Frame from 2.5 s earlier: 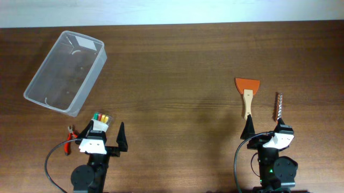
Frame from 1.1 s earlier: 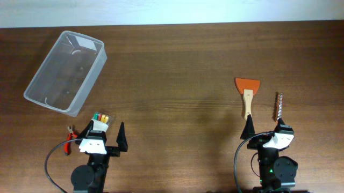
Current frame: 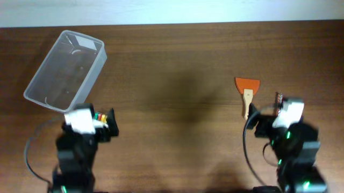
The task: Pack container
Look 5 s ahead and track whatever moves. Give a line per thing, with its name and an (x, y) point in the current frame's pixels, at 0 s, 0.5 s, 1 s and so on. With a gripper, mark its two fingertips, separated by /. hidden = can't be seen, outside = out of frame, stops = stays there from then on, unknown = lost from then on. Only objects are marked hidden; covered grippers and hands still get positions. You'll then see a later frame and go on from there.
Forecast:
clear plastic container: (66, 73) (66, 73) (66, 73) (66, 73) (66, 73) (68, 71) (89, 48) (138, 62) (167, 86) (172, 101) (173, 103)
robot's left gripper: (81, 110)/(110, 107) (59, 82)/(89, 75) (34, 116)/(49, 91) (47, 119)/(57, 99) (51, 116)/(56, 107) (54, 109)/(54, 108) (52, 84)/(53, 83) (111, 74)/(111, 74) (133, 93)/(133, 93) (133, 106)/(134, 106) (123, 104)/(142, 105)
robot's right gripper: (251, 103)/(281, 105) (249, 90)/(280, 91) (245, 89)/(275, 88) (244, 90)/(274, 88) (245, 90)/(274, 88) (244, 90)/(274, 88) (244, 90)/(274, 88) (246, 90)/(275, 87) stops

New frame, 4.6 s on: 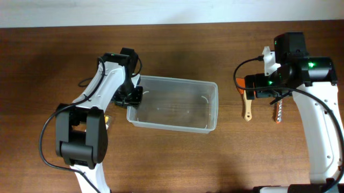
orange scraper with wooden handle: (248, 97) (248, 97) (248, 97) (248, 97) (248, 97) (248, 97) (248, 97) (248, 97) (248, 97) (244, 95) (239, 96)
robot's left gripper: (130, 108)/(136, 108) (123, 94)/(142, 96) (79, 57)/(110, 56) (58, 63)/(90, 59) stops
robot's right gripper: (247, 91)/(276, 88) (247, 89)/(276, 86) (242, 82)/(270, 83) (232, 99)/(256, 100) (235, 109)/(258, 112) (237, 110)/(257, 112) (242, 111)/(252, 112) (245, 111)/(248, 111) (245, 111)/(248, 111) (249, 98)/(252, 98) (220, 67)/(220, 67)

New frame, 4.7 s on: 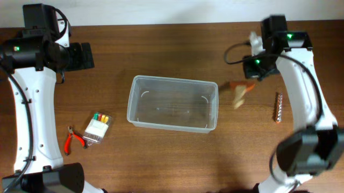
orange scraper with wooden handle: (241, 93) (237, 99) (234, 104) stops
robot's right gripper: (248, 72)/(248, 72) (222, 65)/(222, 65) (249, 69)/(269, 73) (233, 95)/(257, 102) (228, 102)/(251, 109) (227, 108)/(250, 113) (226, 113)/(248, 115) (233, 112)/(241, 113) (234, 112)/(240, 113) stops

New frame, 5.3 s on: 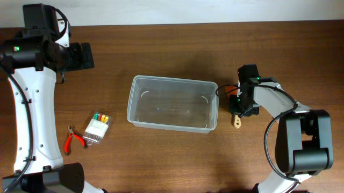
orange scraper with wooden handle: (236, 104) (243, 68) (180, 71) (179, 99) (183, 109) stops
robot's right gripper: (236, 112)/(239, 113) (243, 75)/(247, 75) (194, 83)/(196, 79) (187, 106)/(188, 103) (184, 115)/(188, 100) (212, 67)/(239, 54) (291, 83)/(321, 90) (270, 109)/(296, 114) (267, 111)/(291, 115) (272, 111)/(281, 112) (277, 111)/(278, 112)

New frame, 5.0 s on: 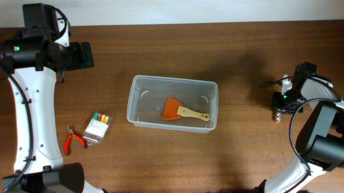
orange rail of metal sockets: (279, 108) (273, 93) (252, 70) (209, 97) (185, 119) (184, 125) stops
robot's left gripper: (58, 62)/(90, 58) (58, 62)/(90, 58) (58, 62)/(90, 58) (58, 62)/(90, 58) (59, 63)/(90, 59) (60, 69)/(92, 70) (84, 116)/(109, 121) (89, 125)/(113, 131) (89, 124)/(112, 130) (87, 121)/(111, 126) (81, 123)/(106, 125)
robot's right gripper: (277, 111)/(278, 112) (275, 112)/(277, 112) (243, 60)/(245, 59) (185, 98)/(185, 96) (187, 122)/(189, 107) (194, 60)/(213, 38) (265, 31)/(299, 24) (278, 31)/(313, 26) (278, 31)/(313, 26) (277, 33)/(311, 28) (277, 34)/(311, 29)

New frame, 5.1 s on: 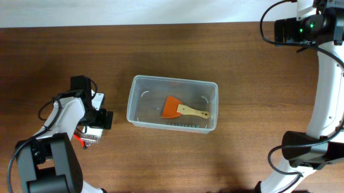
clear pack of colored markers: (95, 128) (95, 128) (97, 129) (98, 129) (94, 113) (118, 88) (162, 95) (159, 104) stops
robot's left gripper: (83, 123)/(108, 124) (87, 123)/(111, 125) (90, 126)/(110, 127) (93, 126)/(107, 127) (89, 114)/(104, 114) (113, 62)/(128, 69) (168, 89)/(174, 101) (162, 100)/(168, 112) (154, 78)/(166, 99) (48, 81)/(84, 81) (32, 125)/(63, 112)

